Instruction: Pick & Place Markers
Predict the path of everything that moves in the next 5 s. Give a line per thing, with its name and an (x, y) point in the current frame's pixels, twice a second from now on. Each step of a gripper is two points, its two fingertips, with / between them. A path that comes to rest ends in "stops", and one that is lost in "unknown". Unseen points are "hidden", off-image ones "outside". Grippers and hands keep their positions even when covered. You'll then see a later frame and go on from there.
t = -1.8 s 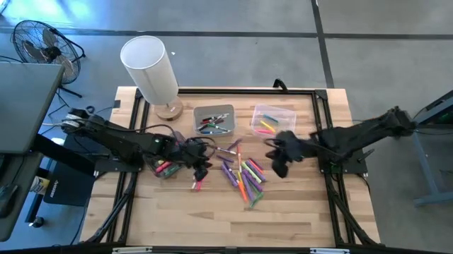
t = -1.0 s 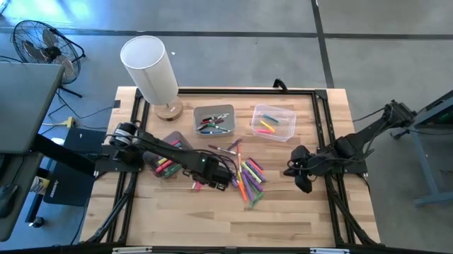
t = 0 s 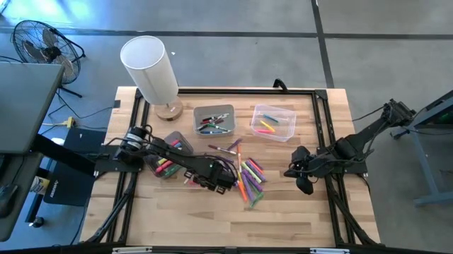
pink highlighter: (197, 180) (197, 181) (197, 181) hidden hidden hidden (248, 134) (257, 119) (264, 121) (267, 125) (268, 129)
robot's left gripper: (204, 182)/(210, 184) (209, 182)/(214, 186) (198, 177)/(202, 183) (197, 184)/(199, 189) (200, 186)/(200, 187) (212, 183)/(212, 184) (239, 147)/(240, 148) (257, 116)/(257, 117) (264, 121)/(265, 122) (265, 121)/(266, 125) (269, 118)/(270, 122)
robot's right gripper: (284, 176)/(284, 176) (284, 175)/(284, 175) (282, 173)/(282, 173) (280, 170)/(280, 170) (279, 170)/(279, 170) (279, 170)/(279, 170) (285, 164)/(285, 164) (276, 164)/(276, 164) (275, 160)/(275, 160) (275, 165)/(275, 165) (276, 172)/(276, 172)

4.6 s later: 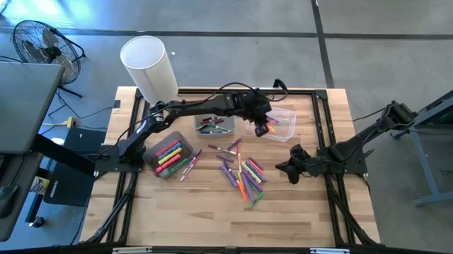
pink highlighter: (268, 126) (269, 130) (270, 134) stops
robot's left gripper: (267, 117)/(269, 121) (267, 122)/(269, 126) (263, 166)/(263, 166) (239, 185)/(239, 185) (205, 181)/(205, 181) (201, 180)/(201, 180) (200, 183)/(200, 183) stops
robot's right gripper: (275, 167)/(275, 167) (276, 172)/(276, 172) (276, 172)/(276, 172) (274, 170)/(274, 170) (260, 163)/(260, 163) (254, 167)/(254, 167) (253, 170)/(256, 166) (254, 170)/(255, 169) (253, 171)/(255, 169) stops

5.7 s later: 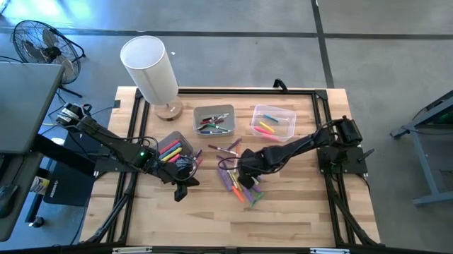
thick purple marker: (253, 173) (255, 172) (256, 172) (256, 171) hidden (205, 140) (173, 143) hidden hidden hidden hidden
robot's left gripper: (199, 184)/(199, 184) (199, 185)/(199, 185) (199, 185)/(199, 185) (199, 186)/(199, 186) (199, 182)/(199, 182) (188, 173)/(188, 173) (187, 174)/(187, 174) (186, 176)/(186, 176) (192, 170)/(192, 170) (200, 163)/(201, 172) (210, 166)/(212, 175)
robot's right gripper: (251, 172)/(251, 172) (251, 173)/(253, 170) (253, 173)/(256, 170) (253, 172)/(254, 170) (243, 160)/(244, 158) (203, 141)/(204, 140) (168, 146)/(170, 144) (173, 153)/(176, 147) (212, 147)/(214, 141) (231, 164)/(231, 164) (264, 175)/(264, 175)

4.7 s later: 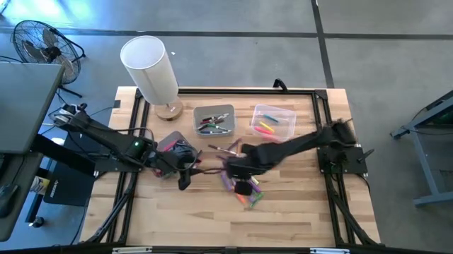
thick purple marker: (224, 179) (224, 179) (224, 179) hidden hidden hidden hidden (181, 155) (174, 160) (180, 152) (180, 152)
robot's left gripper: (201, 162)/(203, 171) (214, 170)/(216, 179) (228, 174)/(227, 184) (228, 174)/(222, 180) (226, 178)/(221, 183) (222, 186)/(222, 188) (223, 177)/(223, 179) (194, 148)/(195, 150) (169, 147)/(171, 149) (171, 144)/(176, 149) (188, 134)/(191, 138)
robot's right gripper: (239, 172)/(239, 171) (273, 173)/(274, 173) (281, 171)/(281, 171) (281, 171)/(281, 171) (281, 169)/(281, 169) (281, 170)/(281, 170) (280, 169)/(280, 169) (276, 165)/(276, 165) (276, 164)/(276, 164) (272, 156)/(272, 156) (258, 155)/(258, 154)

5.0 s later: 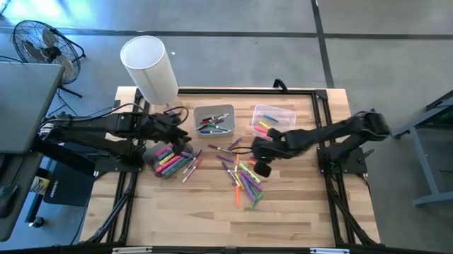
small purple highlighter: (259, 159) hidden hidden hidden (268, 119) hidden (277, 122) stops
white pen with red cap: (192, 171) (192, 171) (192, 171) (192, 171) (192, 171) (192, 171) (192, 171) (192, 171) (187, 171) (183, 172) (182, 174)
robot's left gripper: (188, 134)/(191, 138) (192, 134)/(195, 139) (192, 134)/(194, 139) (192, 134)/(195, 139) (193, 134)/(196, 139) (197, 138)/(200, 143) (201, 141)/(205, 146) (202, 161)/(207, 165) (195, 169)/(200, 173) stops
robot's right gripper: (258, 155)/(258, 154) (260, 160)/(261, 155) (260, 161)/(261, 159) (259, 156)/(259, 155) (266, 123)/(267, 122) (275, 124)/(278, 121) (279, 128)/(283, 125) (281, 140)/(283, 137) (281, 147)/(282, 146) (279, 150)/(280, 149) (277, 147)/(278, 146)

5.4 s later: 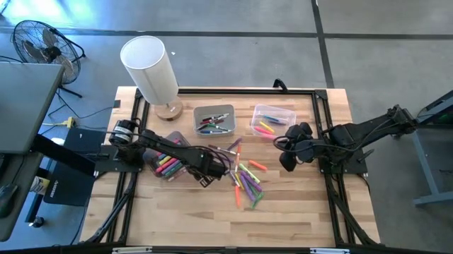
white pen with red cap: (182, 174) (181, 176) (187, 182) (194, 194) (198, 204) (199, 212) (200, 218) (200, 219) (198, 215) (196, 210) (195, 209)
robot's left gripper: (193, 166)/(198, 172) (189, 167)/(193, 173) (198, 175)/(201, 181) (202, 179)/(202, 179) (189, 169)/(189, 169) (192, 169)/(192, 169) (209, 174)/(209, 174) (206, 207)/(207, 207) (204, 208)/(204, 208) (199, 204)/(199, 212) (199, 196)/(201, 207)
robot's right gripper: (277, 145)/(278, 144) (277, 144)/(278, 143) (277, 144)/(278, 143) (277, 145)/(278, 144) (277, 145)/(278, 144) (277, 145)/(277, 144) (277, 150)/(278, 149) (279, 159)/(279, 158) stops

